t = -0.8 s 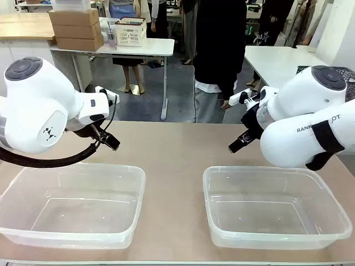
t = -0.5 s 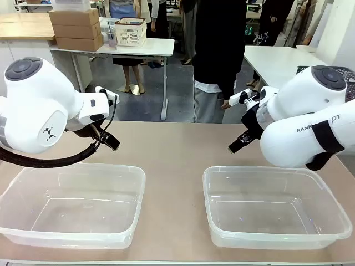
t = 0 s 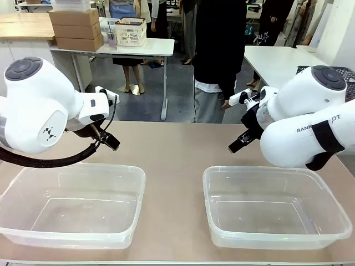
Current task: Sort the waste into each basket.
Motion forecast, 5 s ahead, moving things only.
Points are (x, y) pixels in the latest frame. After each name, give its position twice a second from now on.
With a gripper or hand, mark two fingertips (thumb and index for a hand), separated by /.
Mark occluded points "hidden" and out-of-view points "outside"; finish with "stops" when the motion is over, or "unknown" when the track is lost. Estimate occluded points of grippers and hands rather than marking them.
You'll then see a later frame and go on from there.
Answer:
dark perforated plastic basket: (326, 88) (326, 88) (326, 88) (326, 88) (326, 88) (314, 90) (299, 103) (301, 134) (303, 141) stops
plastic bottle with red label: hidden hidden hidden hidden hidden hidden (279, 98) (280, 126) (281, 134) (282, 134) (285, 135)
clear plastic cup: hidden hidden hidden hidden hidden hidden (302, 105) (302, 132) (302, 139) (307, 141) (310, 142)
hand on the left: (225, 104)/(222, 108) (225, 104)/(222, 108) (225, 104)/(221, 108) (224, 101)/(221, 105) (322, 78)/(319, 84) (304, 83)/(300, 93) (268, 82)/(267, 93) (262, 104)/(262, 119) (227, 100)/(226, 115) (266, 119)/(267, 132) (296, 135)/(301, 145)
hand on the right: outside outside outside outside (289, 54)/(294, 57) (296, 71)/(303, 70) (303, 84)/(312, 82) (310, 113)/(320, 110) (312, 103)/(319, 105) outside outside
robot's left gripper: (116, 148)/(97, 136) (116, 148)/(97, 136) (108, 116)/(86, 103) (63, 80)/(42, 65) (24, 101)/(3, 80) outside outside (24, 69)/(10, 58) (9, 86)/(24, 100) (9, 82)/(23, 95) outside
robot's right gripper: (248, 138)/(230, 150) (248, 138)/(230, 150) (270, 115)/(249, 124) (305, 119)/(282, 130) (304, 118)/(282, 119) (309, 110)/(299, 92) (306, 112)/(293, 98) (307, 112)/(294, 97) (307, 112)/(294, 97) (307, 112)/(294, 97) (239, 127)/(216, 113)

